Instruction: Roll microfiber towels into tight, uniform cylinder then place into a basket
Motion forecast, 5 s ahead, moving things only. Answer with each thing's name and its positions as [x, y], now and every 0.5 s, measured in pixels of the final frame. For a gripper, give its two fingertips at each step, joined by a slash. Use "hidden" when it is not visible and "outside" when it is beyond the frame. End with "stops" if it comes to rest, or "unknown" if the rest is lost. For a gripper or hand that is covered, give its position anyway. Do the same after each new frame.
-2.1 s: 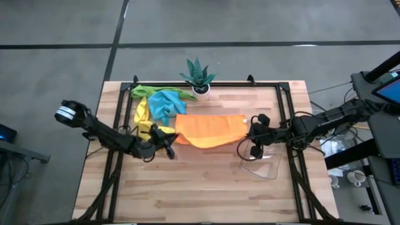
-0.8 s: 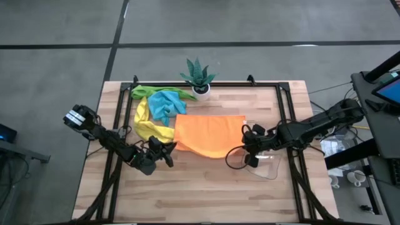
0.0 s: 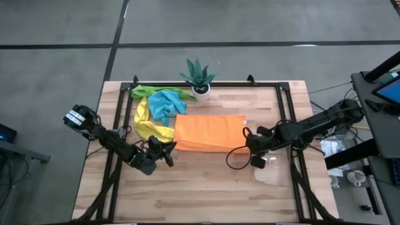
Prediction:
robot's left gripper: [177, 142]/[177, 142] [176, 133]/[176, 133] [176, 124]/[176, 124] [178, 123]/[178, 123] [178, 122]/[178, 122] [178, 122]/[178, 122] [178, 121]/[178, 121] [176, 117]/[177, 118] [176, 110]/[182, 114] [176, 108]/[182, 112] [183, 105]/[188, 110]
robot's right gripper: [251, 151]/[251, 151] [244, 140]/[244, 140] [243, 128]/[243, 128] [244, 124]/[244, 124] [245, 124]/[245, 124] [244, 124]/[246, 122] [244, 116]/[247, 112] stops

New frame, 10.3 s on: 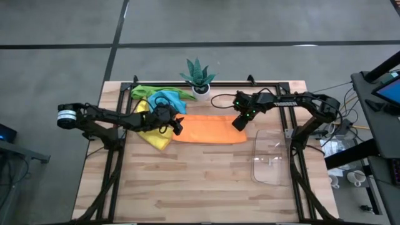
robot's left gripper: [179, 113]/[184, 118] [179, 112]/[184, 118] [178, 113]/[183, 117] [175, 109]/[180, 114] [177, 116]/[181, 121] [177, 117]/[180, 122] [175, 118]/[178, 123] [176, 119]/[179, 125] [176, 119]/[178, 122] stops
robot's right gripper: [240, 122]/[241, 120] [241, 117]/[241, 117] [242, 112]/[242, 112] stops

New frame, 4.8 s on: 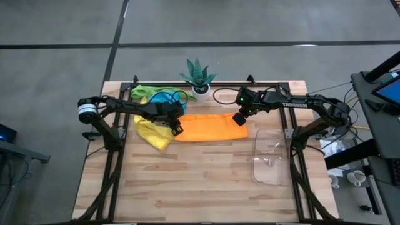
robot's left gripper: [177, 119]/[179, 122] [178, 117]/[180, 120] [176, 118]/[178, 121] [178, 119]/[178, 119] [180, 115]/[180, 115] [180, 112]/[180, 112] [179, 112]/[179, 112] [178, 105]/[181, 110] [181, 120]/[184, 126] [179, 128]/[179, 135] [174, 127]/[175, 134]
robot's right gripper: [240, 112]/[240, 112] [240, 112]/[240, 112] [240, 112]/[240, 112] [240, 112]/[240, 112] [241, 110]/[241, 110] [244, 112]/[244, 112] [243, 112]/[243, 112] [239, 109]/[242, 105] [238, 114]/[240, 108] [235, 116]/[237, 111] [233, 119]/[235, 114]

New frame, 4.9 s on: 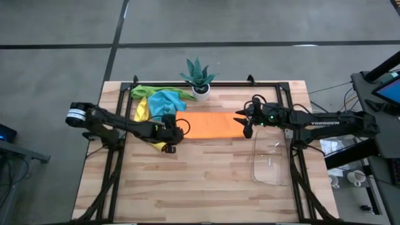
yellow microfiber towel: [152, 127] [149, 122] [147, 117] [151, 113] [154, 111] [153, 112] [152, 112] [149, 112] [154, 111] stops
robot's left gripper: [179, 128]/[179, 135] [162, 143]/[162, 143] [153, 125]/[153, 125] [158, 104]/[158, 104] [166, 111]/[166, 111] [178, 128]/[178, 128] [168, 126]/[168, 126] [154, 107]/[154, 107] [163, 103]/[163, 103] [152, 93]/[152, 93] [158, 97]/[159, 97]

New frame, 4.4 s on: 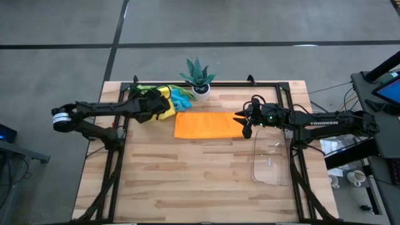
orange microfiber towel: [211, 125] [211, 125] [211, 125] [211, 125] [211, 126] [211, 127] [207, 141] [202, 150] [201, 152] stops
robot's left gripper: [152, 92]/[152, 92] [157, 98]/[157, 98] [163, 85]/[167, 88] [185, 122]/[186, 124] [187, 124]/[187, 124] [184, 129]/[184, 129] [177, 142]/[177, 142] [173, 149]/[173, 149] [174, 153]/[174, 153] [175, 155]/[175, 155] [174, 136]/[174, 136]
robot's right gripper: [233, 118]/[234, 115] [233, 118]/[234, 115] [233, 119]/[234, 115] [233, 119]/[234, 117] [234, 126]/[234, 126] [232, 129]/[232, 129] [227, 144]/[227, 144] [222, 159]/[222, 158] [225, 157]/[225, 157] [225, 154]/[225, 154] [230, 149]/[230, 149]

